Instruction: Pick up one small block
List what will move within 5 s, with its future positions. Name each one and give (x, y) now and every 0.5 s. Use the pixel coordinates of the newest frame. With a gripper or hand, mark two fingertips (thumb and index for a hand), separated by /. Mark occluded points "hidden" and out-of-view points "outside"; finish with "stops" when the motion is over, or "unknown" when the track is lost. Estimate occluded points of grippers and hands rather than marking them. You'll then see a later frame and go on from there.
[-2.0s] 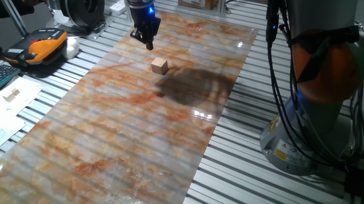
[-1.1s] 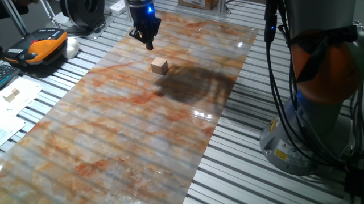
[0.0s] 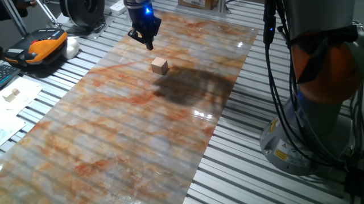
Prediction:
human hand: (35, 5)/(34, 1) (35, 5)/(34, 1) (37, 4)/(35, 1) (38, 4)/(37, 1) (40, 4)/(39, 1) (41, 5)/(42, 1) (42, 5)/(42, 1) stops
gripper: (150, 48)/(150, 48) (150, 48)/(150, 48) (152, 47)/(152, 47) (155, 47)/(155, 47) (157, 43)/(157, 43) (159, 44)/(159, 44) (159, 45)/(161, 44) (161, 44)/(161, 44) (161, 45)/(161, 45) (159, 47)/(163, 44) (158, 49)/(165, 42)

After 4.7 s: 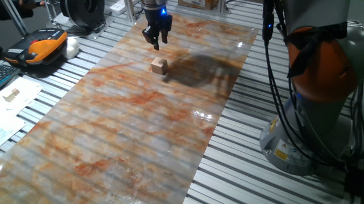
human hand: (44, 5)/(43, 2) (44, 5)/(43, 2) (45, 5)/(43, 2) (45, 6)/(43, 4) (45, 8)/(43, 5) (45, 8)/(43, 5) (45, 9)/(43, 5) (45, 10)/(43, 6) stops
gripper: (158, 48)/(164, 43) (158, 50)/(165, 43) (157, 51)/(165, 44) (157, 53)/(166, 44) (155, 55)/(164, 46) (153, 57)/(162, 47) (152, 57)/(163, 46) (152, 60)/(163, 48) (152, 62)/(162, 51) (153, 63)/(161, 53) (152, 65)/(163, 53)

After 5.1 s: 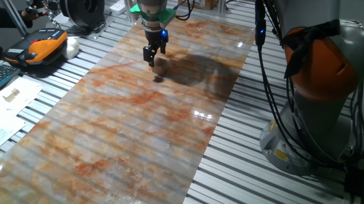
human hand: (46, 12)/(43, 6) (47, 12)/(43, 6) (47, 12)/(43, 6) (47, 12)/(43, 6) (46, 12)/(43, 5) (44, 6)/(41, 3) stops

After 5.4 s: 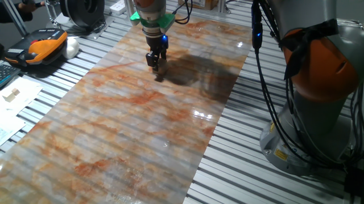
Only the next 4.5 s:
small wooden block: (159, 66) (159, 66) (159, 64) (160, 62) (159, 59) (157, 55) (152, 56) (148, 57) (145, 61) (144, 62)
gripper: (156, 69)/(163, 60) (157, 69)/(162, 61) (157, 68)/(162, 61) (158, 65)/(162, 58) (158, 62)/(163, 55) (155, 58)/(161, 51) (149, 57)/(156, 51) (144, 59)/(152, 53) (142, 62)/(149, 55) (141, 64)/(149, 57)

